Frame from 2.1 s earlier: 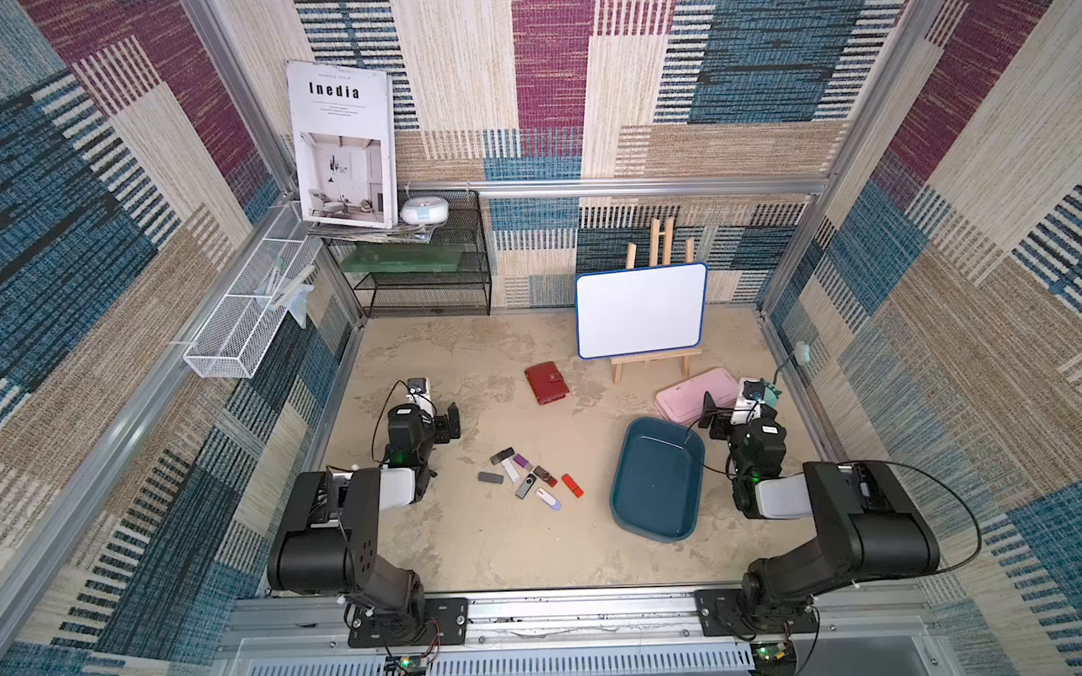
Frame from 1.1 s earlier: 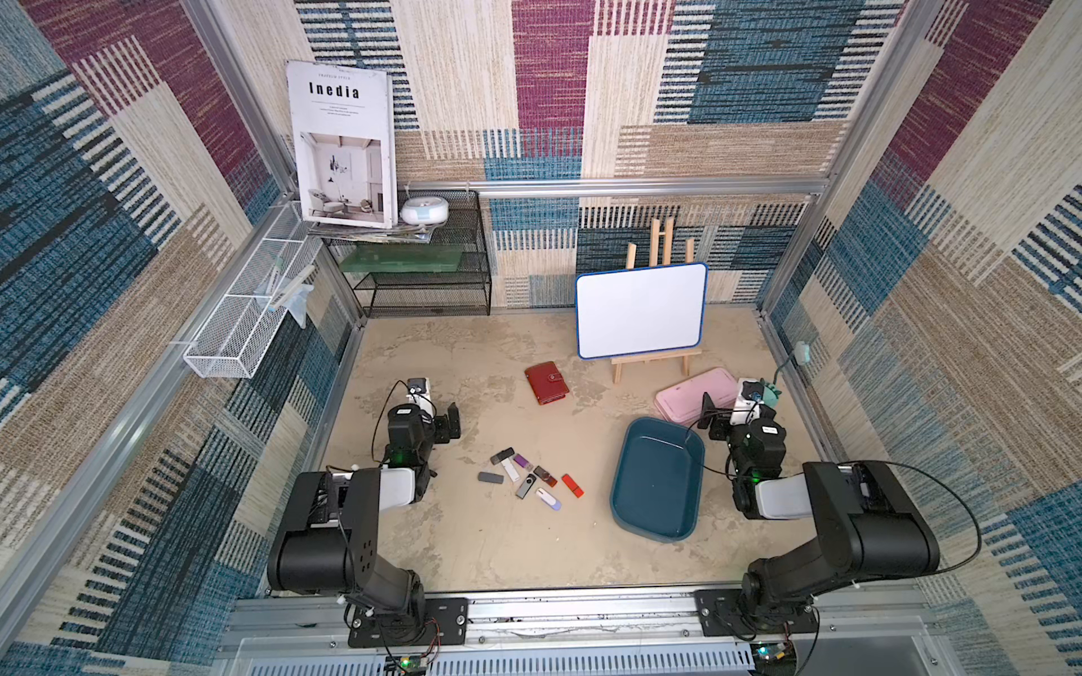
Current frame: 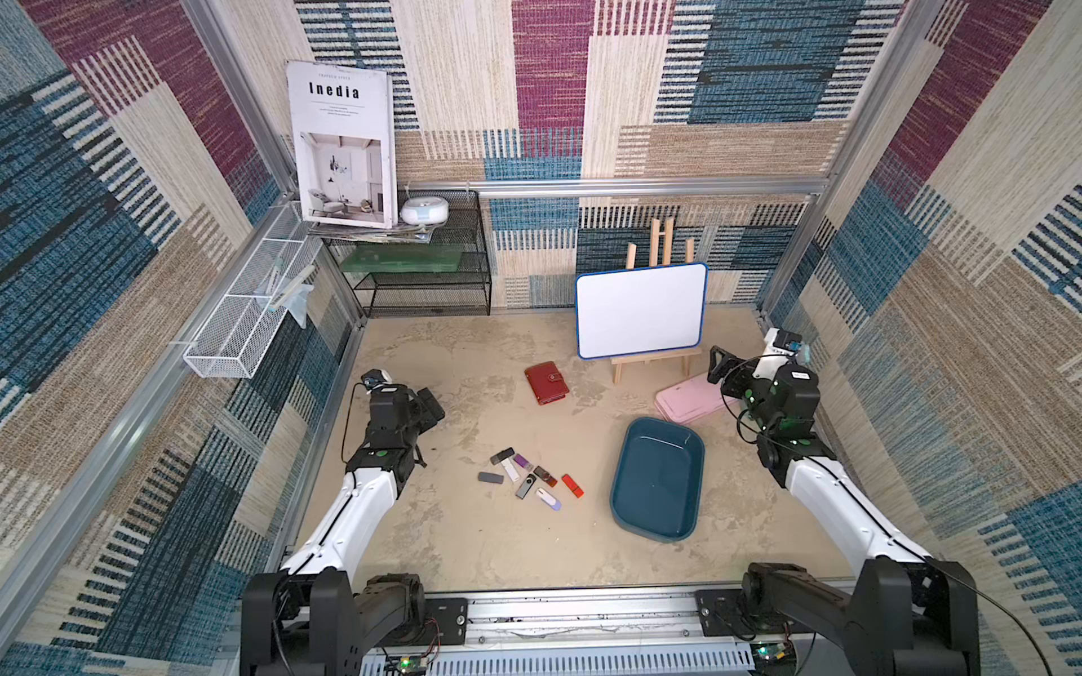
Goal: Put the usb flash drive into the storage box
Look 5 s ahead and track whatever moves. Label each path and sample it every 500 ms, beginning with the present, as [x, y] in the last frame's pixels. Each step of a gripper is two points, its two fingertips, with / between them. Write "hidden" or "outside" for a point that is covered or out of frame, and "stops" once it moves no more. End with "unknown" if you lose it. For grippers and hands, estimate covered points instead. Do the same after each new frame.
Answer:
red usb flash drive: [571, 485] [571, 485] [571, 485] hidden hidden hidden hidden hidden hidden [626, 439] [626, 439]
robot's left gripper: [397, 414]/[430, 394] [446, 435]/[480, 423] [427, 462]/[464, 453] [428, 463]/[466, 454] [428, 463]/[466, 455] [428, 463]/[466, 455] [428, 463]/[466, 455] [429, 463]/[467, 455] [429, 464]/[467, 455] [435, 465]/[473, 459] [482, 488]/[512, 489]
robot's right gripper: [714, 347]/[753, 359] [593, 416]/[619, 406] [560, 480]/[579, 466] [563, 491]/[579, 479] [566, 488]/[572, 482] [565, 447]/[572, 443] [646, 444]/[654, 442] [635, 432]/[642, 431] [623, 438]/[629, 437] [617, 430]/[635, 428] [642, 418]/[661, 415]

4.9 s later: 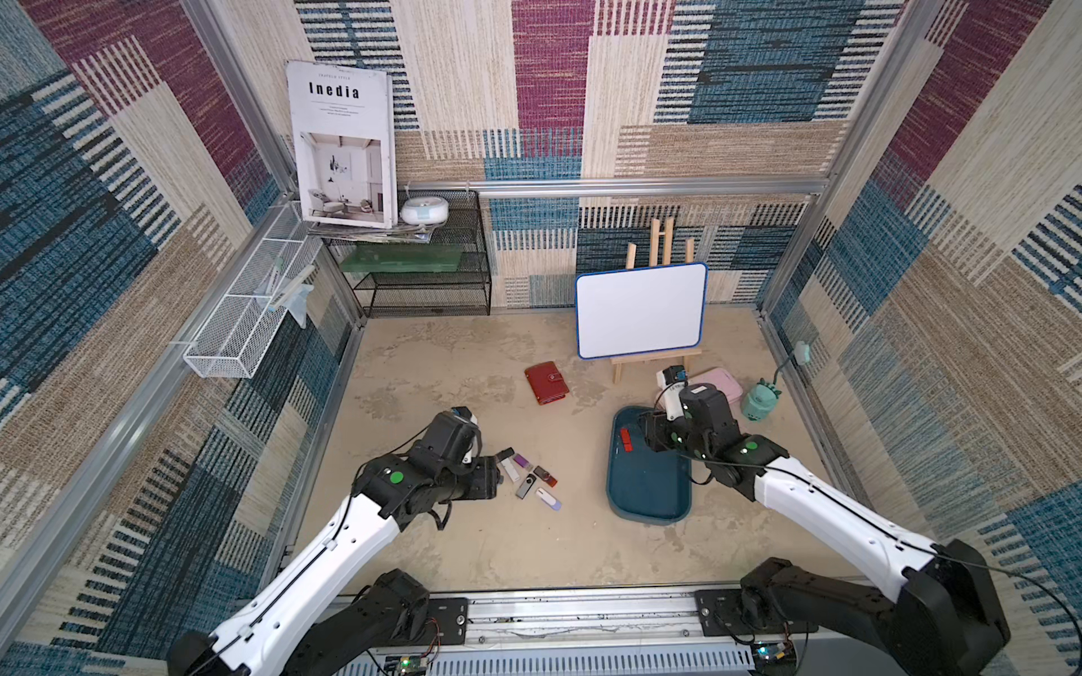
black and silver usb flash drive: [526, 485] hidden hidden hidden hidden hidden hidden hidden hidden hidden [620, 475]
robot's left gripper: [467, 477]/[499, 475] [512, 488]/[536, 492] [517, 489]/[534, 493] [517, 488]/[532, 492] [524, 488]/[529, 490] [536, 475]/[543, 477] [617, 478]/[625, 479] [641, 471]/[649, 473] [626, 476]/[633, 478] [619, 475]/[627, 478] [623, 464]/[638, 469]
robot's right gripper: [637, 417]/[656, 415] [649, 413]/[669, 410] [656, 416]/[676, 414] [656, 416]/[676, 414] [655, 416]/[676, 415] [656, 417]/[677, 415] [714, 414]/[734, 421] [722, 416]/[742, 425] stops

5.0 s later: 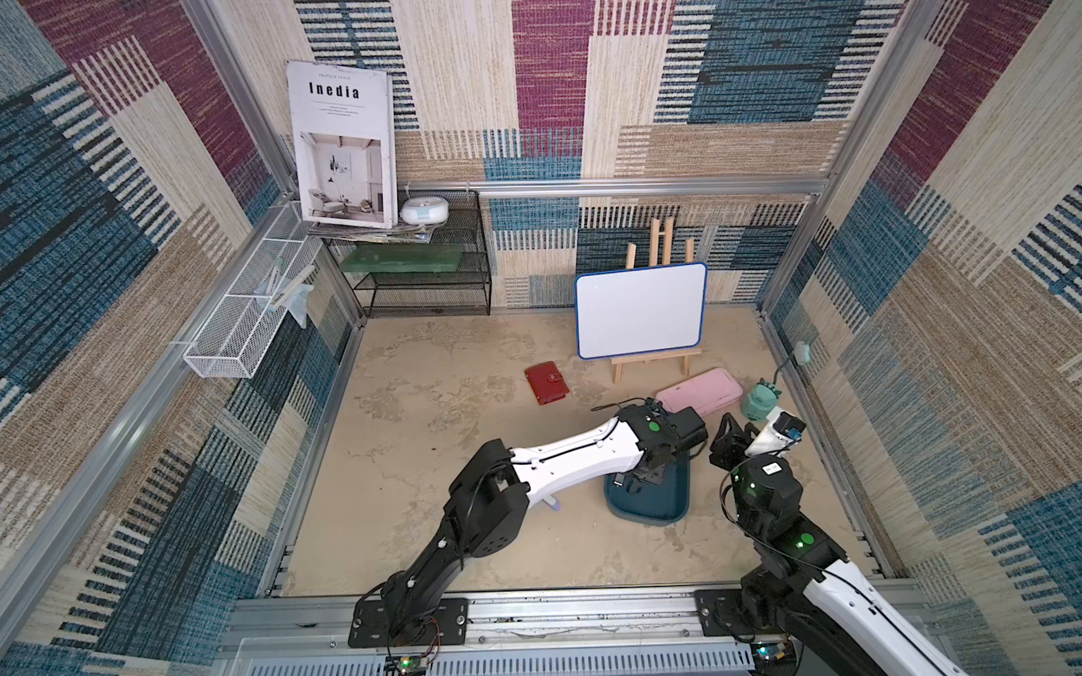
robot's left gripper: [625, 462]/[640, 467] [473, 450]/[504, 454] [437, 464]/[469, 468] [441, 464]/[473, 469] stops
robot's right gripper: [726, 415]/[747, 425] [664, 383]/[686, 382] [548, 448]/[565, 435] [542, 475]/[558, 461] [538, 481]/[552, 468] [535, 477]/[543, 469] [541, 469]/[546, 464] [595, 422]/[603, 418] [637, 434]/[644, 434] stops

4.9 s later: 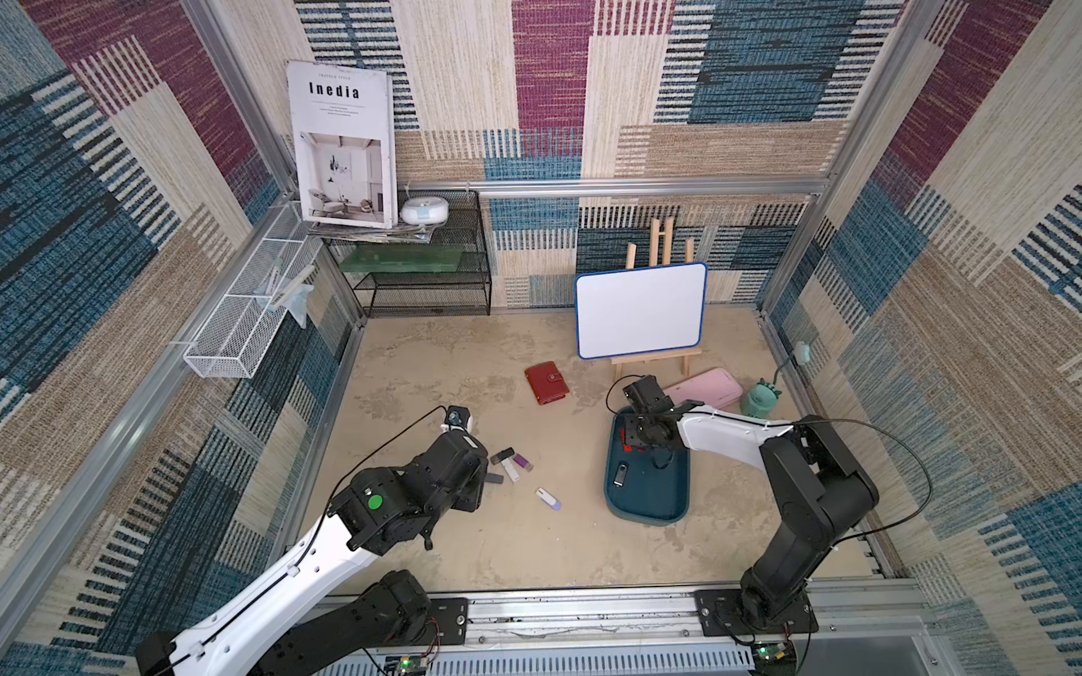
robot's left gripper: [447, 467]/[479, 472] [453, 469]/[485, 475] [519, 503]/[546, 504] [545, 508]/[569, 509] [545, 502]/[569, 503] [552, 494]/[565, 496] [548, 495]/[555, 497] [611, 467]/[619, 469] [651, 475]/[659, 477] [641, 475]/[649, 476] [634, 478]/[643, 481]
robot's right gripper: [632, 432]/[647, 432] [634, 413]/[654, 413] [654, 410]/[676, 408] [660, 408]/[683, 406] [658, 409]/[680, 407] [656, 409]/[678, 406] [657, 408]/[679, 406] [690, 405]/[713, 409] [707, 407]/[731, 414] stops

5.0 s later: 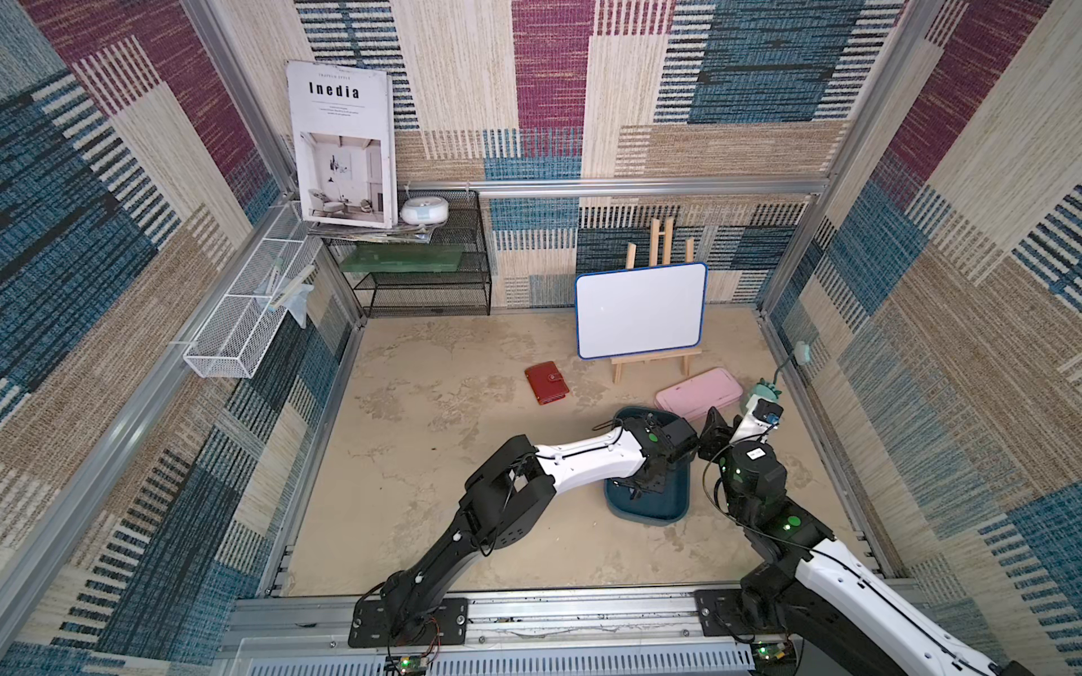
robot's left gripper: [634, 478]/[643, 481] [637, 473]/[651, 477] [596, 449]/[615, 452] [445, 448]/[473, 444] [423, 465]/[456, 463] stops
robot's right gripper: [710, 409]/[734, 417] [711, 408]/[735, 415] [702, 407]/[727, 412] [578, 400]/[597, 392] [520, 460]/[535, 445] [521, 471]/[535, 456] [516, 467]/[527, 453] [517, 465]/[522, 459] [520, 450]/[526, 445] [603, 423]/[610, 421] [648, 438]/[655, 437]

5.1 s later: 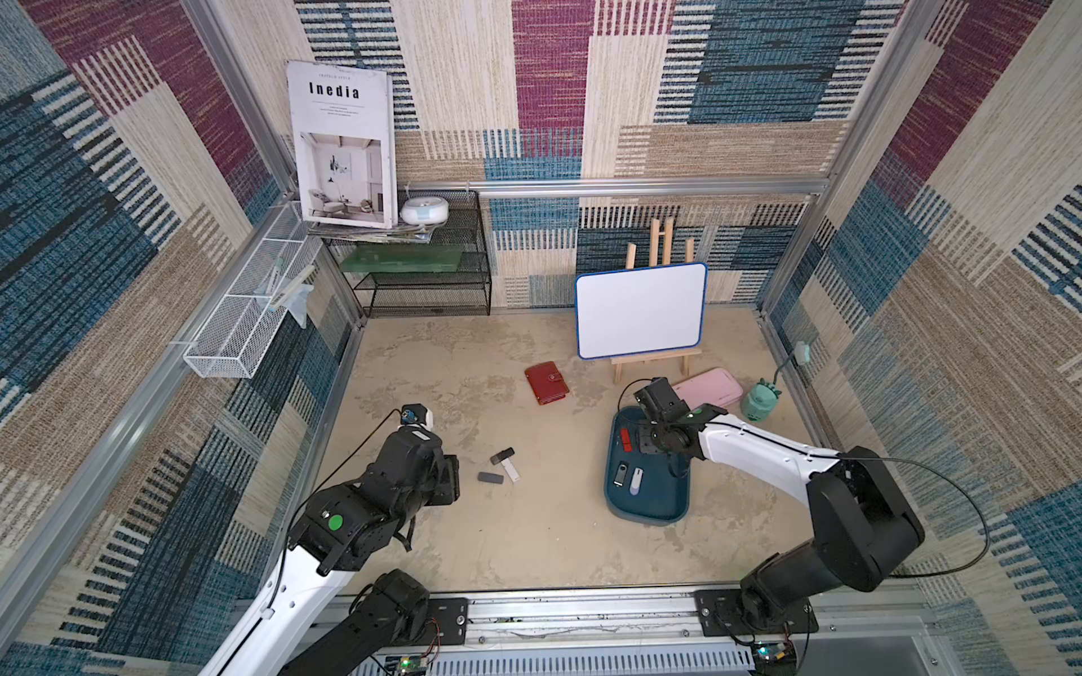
robot's left gripper: [424, 466]/[457, 464] [425, 466]/[458, 464] [426, 467]/[459, 465] [435, 469]/[468, 468] [491, 488]/[517, 487] [507, 471]/[530, 469] [504, 472]/[525, 470] [509, 473]/[524, 472] [515, 470]/[520, 470] [571, 471]/[578, 472] [653, 471]/[660, 473]
robot's right gripper: [650, 437]/[658, 437] [652, 439]/[659, 439] [650, 439]/[662, 440] [651, 406]/[670, 405] [694, 408]/[719, 411] [701, 407]/[726, 412] [699, 409]/[724, 414] [697, 410]/[722, 414] [696, 410]/[721, 415] [708, 410]/[733, 417] [730, 413]/[754, 423]

